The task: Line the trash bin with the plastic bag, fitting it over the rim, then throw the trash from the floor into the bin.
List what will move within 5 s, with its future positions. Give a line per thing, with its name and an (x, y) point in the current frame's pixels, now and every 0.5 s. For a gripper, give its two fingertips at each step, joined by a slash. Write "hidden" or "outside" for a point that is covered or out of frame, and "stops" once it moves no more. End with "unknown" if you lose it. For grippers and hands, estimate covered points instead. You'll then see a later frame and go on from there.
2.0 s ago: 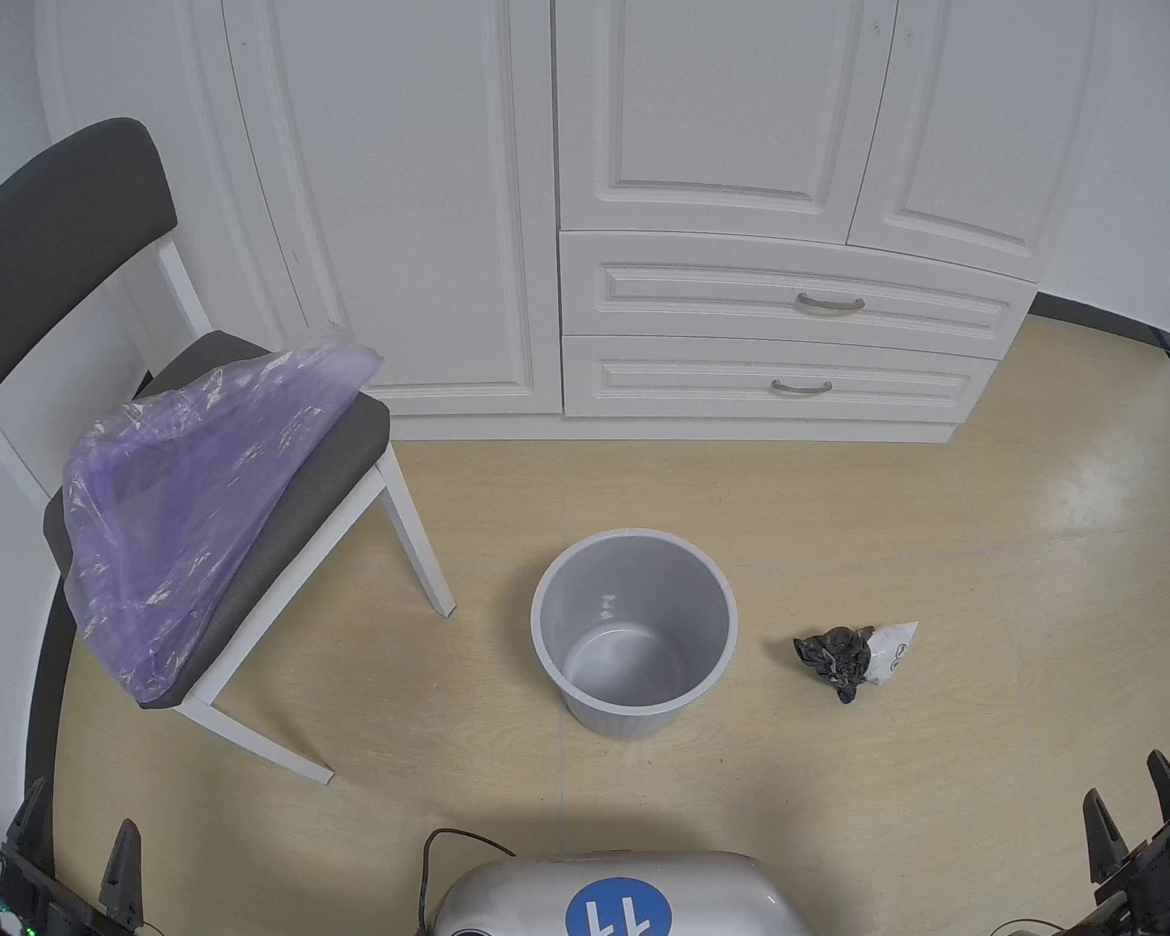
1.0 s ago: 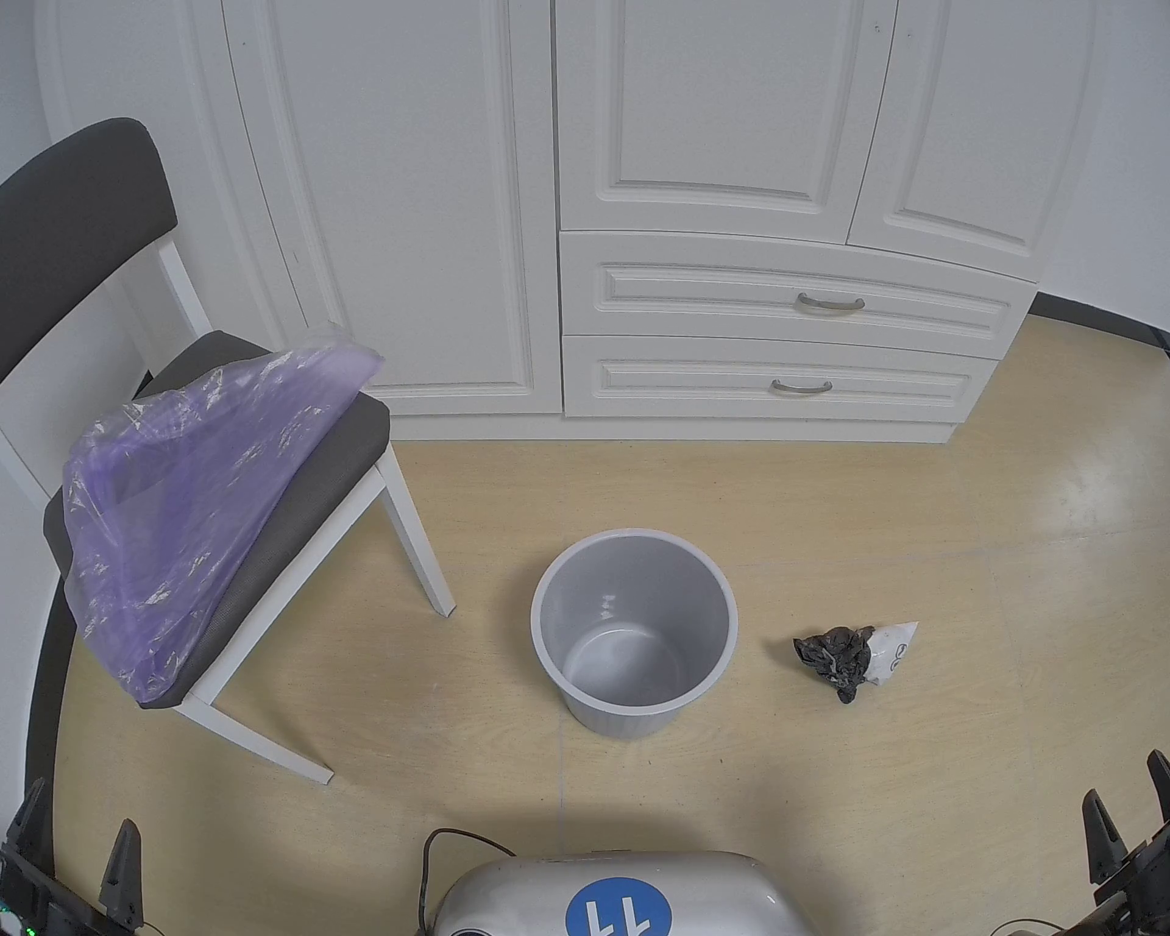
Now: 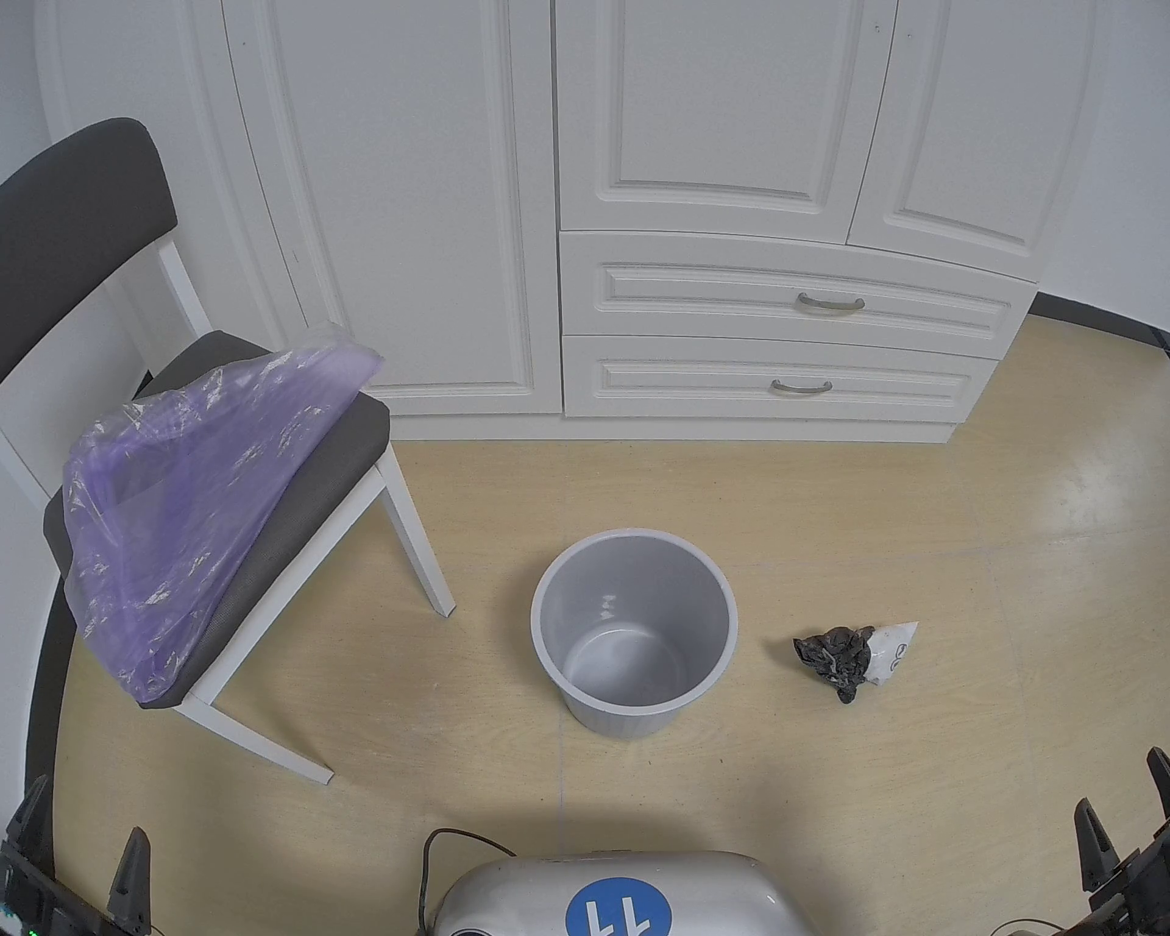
robot's left gripper: (51, 784)/(141, 834) (11, 750)/(80, 789) outside/(11, 600) (51, 544)/(146, 555) (103, 606)/(197, 642) (103, 601)/(193, 634) (74, 585)/(162, 613) (30, 542)/(119, 562) (54, 555)/(140, 578) (72, 557)/(157, 580) (72, 552)/(157, 574)
robot's right gripper: (1082, 803)/(1150, 755) (1157, 741)/outside outside (1111, 504)/(1168, 515) (1076, 527)/(1140, 532) (1069, 537)/(1135, 540) (1067, 540)/(1133, 542) (1061, 545)/(1127, 545) (1057, 551)/(1124, 549) stops

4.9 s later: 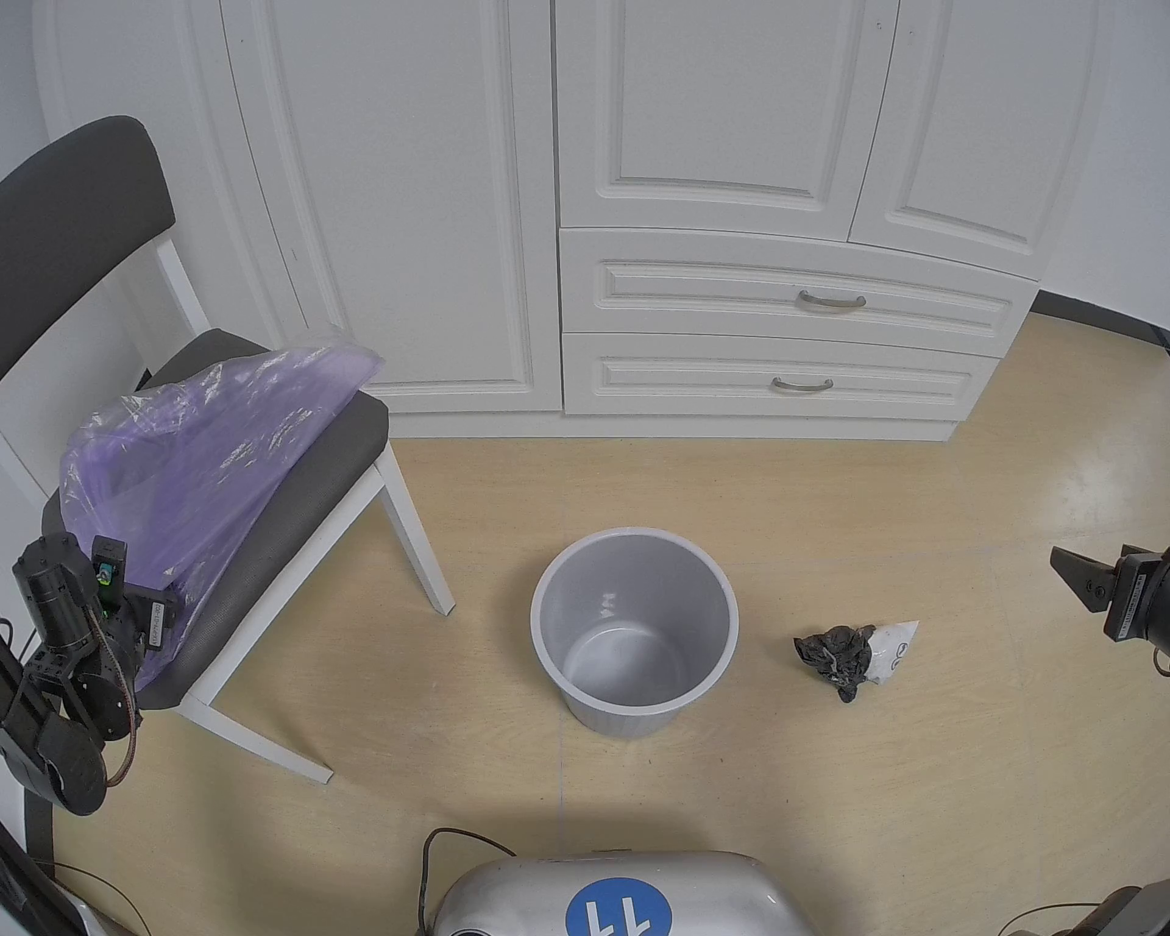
purple plastic bag: (190, 490) (186, 490) (196, 498) (202, 506) (210, 526) (252, 537) (336, 486) (429, 419) (415, 390) (374, 370) (319, 376)
robot's left gripper: (73, 554)/(158, 577) (113, 556)/(118, 558) (136, 529)/(141, 531) (153, 570)/(159, 571) (94, 506)/(100, 507) (151, 493)/(157, 494) (242, 299)/(249, 297) (297, 140)/(305, 135) (223, 49)/(230, 41) (151, 4)/outside (145, 2)/outside
robot's right gripper: (1057, 554)/(1123, 552) (1058, 556)/(1125, 551) (1053, 559)/(1122, 546) (1031, 615)/(1102, 589) (1098, 595)/(1166, 547) (1153, 586)/outside (1145, 502)/outside (915, 618)/(970, 542) (682, 726)/(798, 643) (594, 764)/(707, 701) (525, 661)/(636, 650)

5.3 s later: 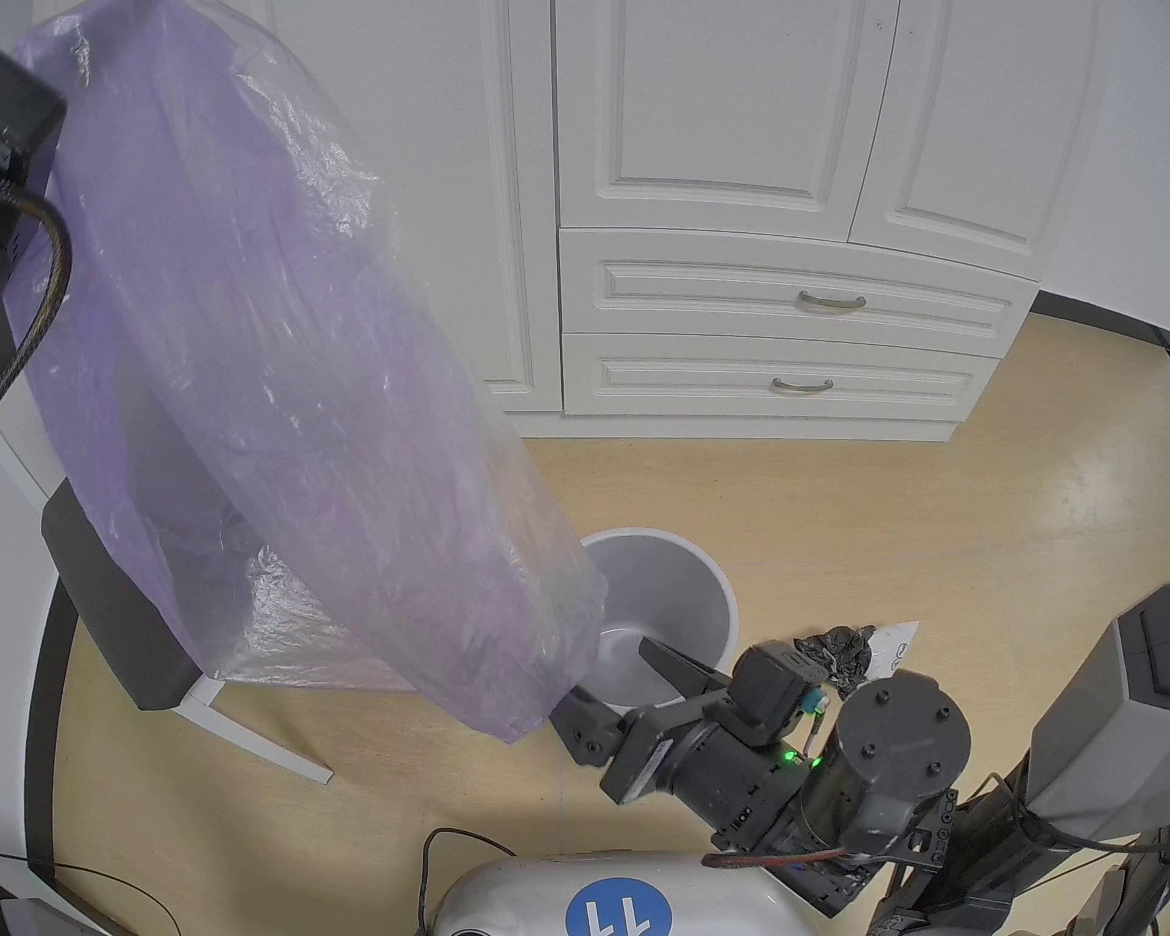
purple plastic bag: (283, 384) (320, 380) (337, 370) (351, 358) (351, 340) (357, 333) (368, 336) (372, 339) (376, 350) (382, 347) (396, 349)
robot's left gripper: (145, 2)/outside (153, 3)/outside (179, 1)/outside outside outside outside outside outside outside stops
robot's right gripper: (534, 659)/(644, 645) (528, 807)/(632, 750) (500, 690)/(611, 674) (574, 509)/(679, 536) (595, 490)/(687, 530) (551, 538)/(639, 577) (556, 512)/(640, 557) (505, 575)/(605, 602) (507, 580)/(608, 605) (524, 540)/(625, 571) (575, 563)/(585, 566)

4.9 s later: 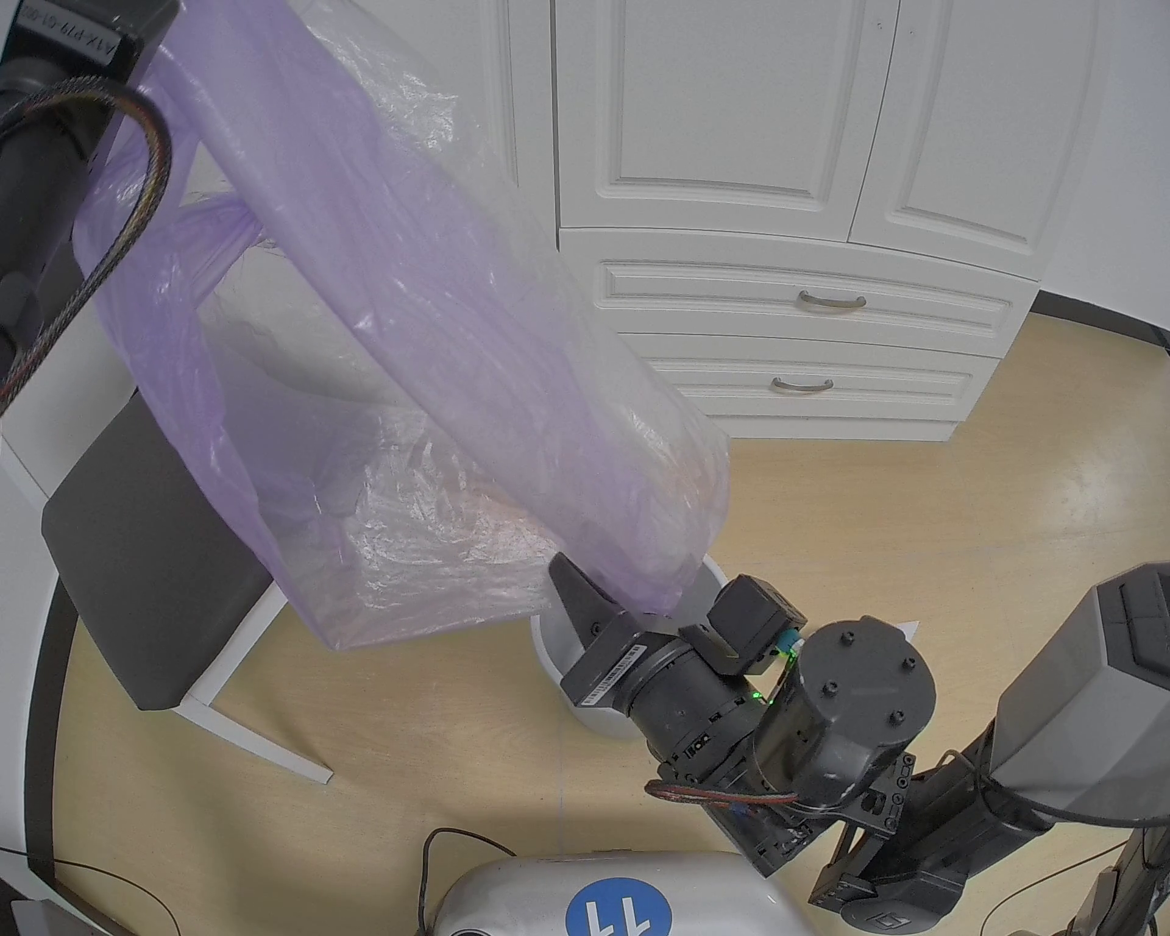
purple plastic bag: (388, 347) (430, 357) (448, 362) (472, 366) (512, 380) (580, 456) (631, 503) (664, 544) (680, 581) (680, 596) (673, 614)
robot's left gripper: outside (220, 30)/(228, 23) (243, 66)/(252, 61) (247, 88)/(257, 84) (271, 143)/(280, 140) (308, 264)/(317, 264) (351, 378)/(359, 379) (393, 430)/(400, 432) (421, 474)/(427, 476) (422, 493)/(429, 495) (422, 494)/(429, 496)
robot's right gripper: (560, 560)/(593, 569) (605, 549)/(610, 551) (619, 536)/(624, 538) (654, 486)/(659, 488) (721, 469)/(727, 469) (810, 608)/(815, 606) (906, 561)/(911, 559) (930, 607)/(935, 604) (940, 684)/(944, 680) (953, 712)/(957, 707) (959, 716)/(962, 712)

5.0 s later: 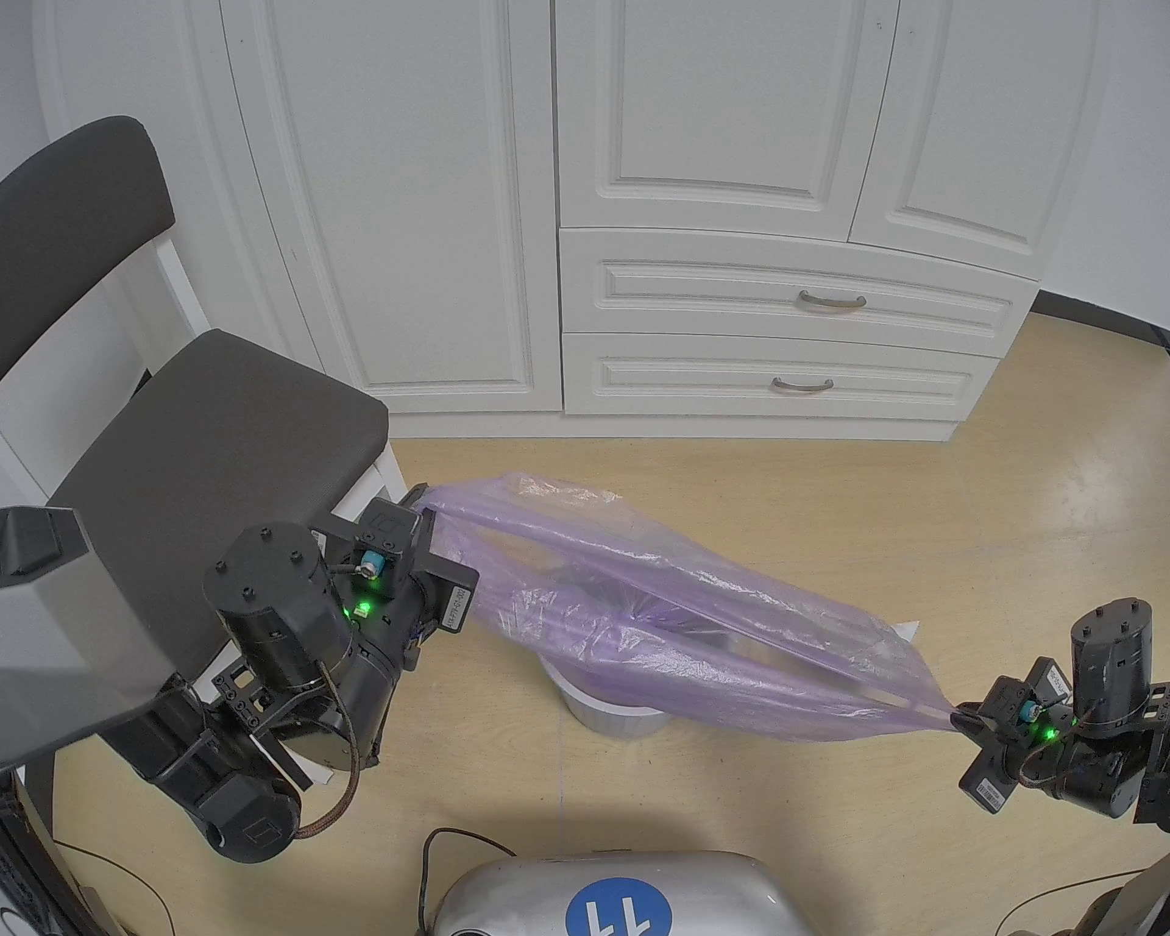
purple plastic bag: (673, 614) (673, 622) (650, 587) (613, 517) (576, 448) (569, 409) (563, 370) (556, 334) (551, 325) (550, 324) (562, 318)
robot's left gripper: (422, 494)/(429, 496) (439, 500)/(446, 503) (500, 528)/(507, 531) (555, 413)/(563, 414) (579, 261)/(589, 259) (469, 88)/(479, 83) (449, 57)/(459, 50) (452, 51)/(462, 45) (448, 39)/(458, 32) (430, 24)/(439, 17) (435, 29)/(445, 22)
robot's right gripper: (959, 716)/(962, 712) (959, 703)/(963, 698) (945, 680)/(948, 675) (892, 687)/(897, 683) (753, 683)/(781, 662) (598, 745)/(699, 687) (591, 616)/(699, 598) (617, 519)/(721, 528) (590, 534)/(692, 549) (610, 530)/(701, 553) (631, 529)/(697, 546)

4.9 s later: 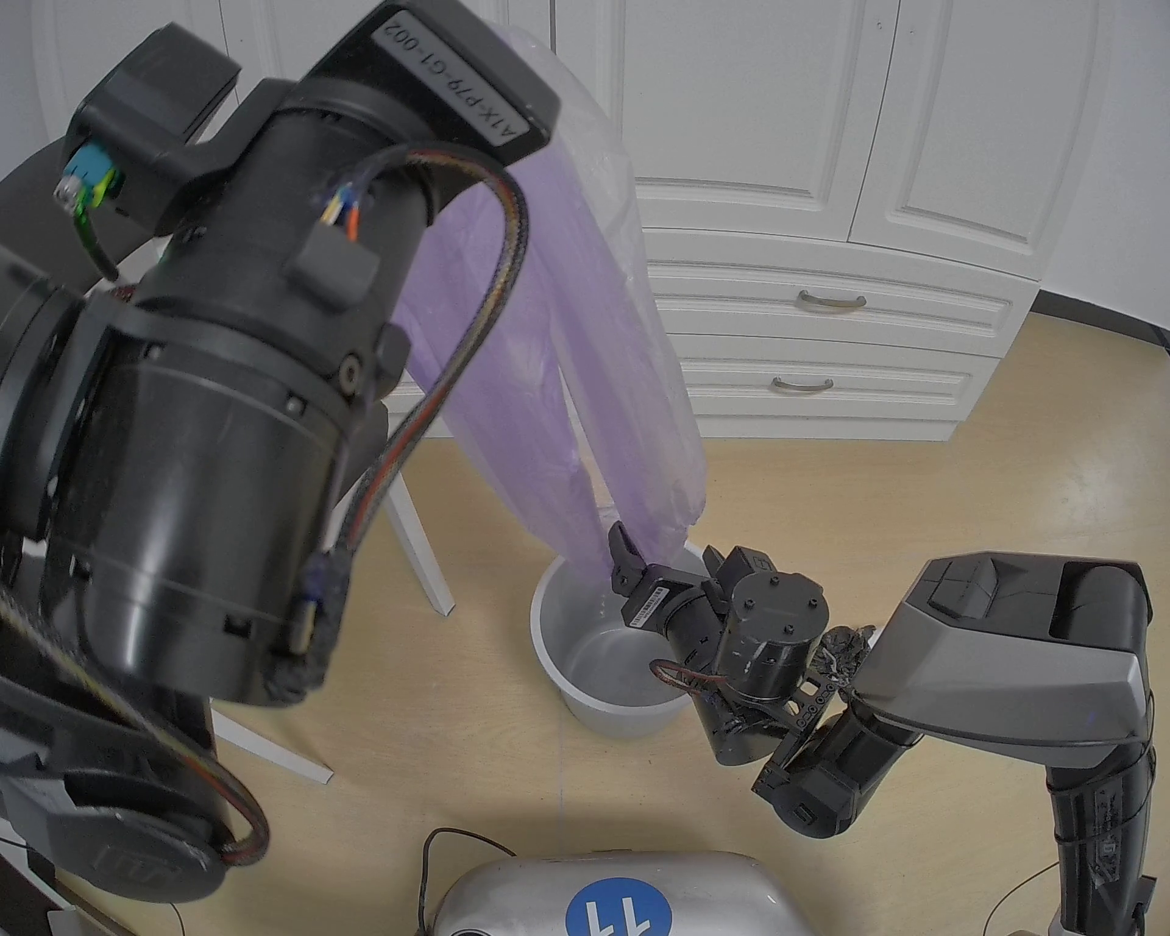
purple plastic bag: (554, 320) (594, 311) (622, 449) (645, 560) (650, 566) (662, 583) (698, 582) (721, 585) (686, 602) (672, 616) (675, 625)
robot's left gripper: (435, 28)/(445, 21) (444, 49)/(455, 43) (449, 400)/(458, 401) (354, 453)/(361, 455) (352, 450)/(360, 452) (388, 479)/(395, 481) (498, 512)/(506, 515) (565, 534)/(572, 537) (584, 509)/(591, 511) (591, 522)/(598, 524) (585, 523)/(591, 523)
robot's right gripper: (620, 526)/(705, 550) (716, 480)/(721, 482) (838, 536)/(843, 535) (913, 578)/(917, 575) (920, 679)/(924, 675) (916, 673)/(920, 669) (899, 630)/(903, 626) (805, 583)/(811, 581) (741, 617)/(746, 615) (731, 640)/(736, 638) (741, 643)/(746, 641)

